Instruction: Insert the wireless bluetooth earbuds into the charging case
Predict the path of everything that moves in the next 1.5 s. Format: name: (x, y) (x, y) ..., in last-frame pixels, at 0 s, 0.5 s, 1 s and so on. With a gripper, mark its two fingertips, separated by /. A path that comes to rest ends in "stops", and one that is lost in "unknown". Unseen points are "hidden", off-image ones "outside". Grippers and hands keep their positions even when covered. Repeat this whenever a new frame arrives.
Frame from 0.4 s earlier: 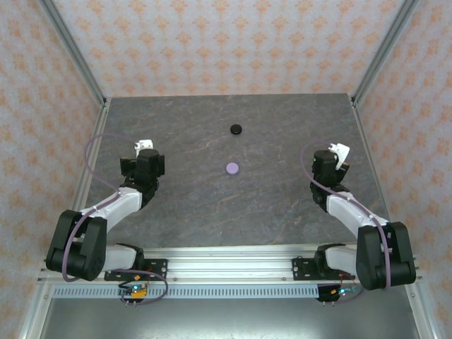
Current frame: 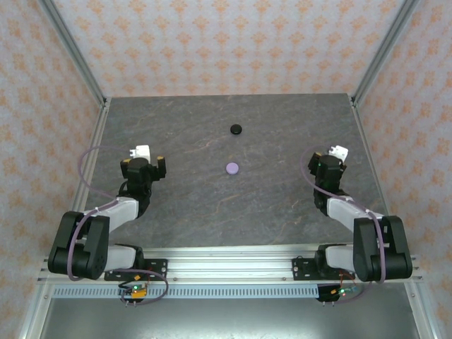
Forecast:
robot's right gripper: (320, 155)/(336, 162) (315, 155)/(333, 161) (310, 157)/(332, 164) (309, 155)/(332, 162)

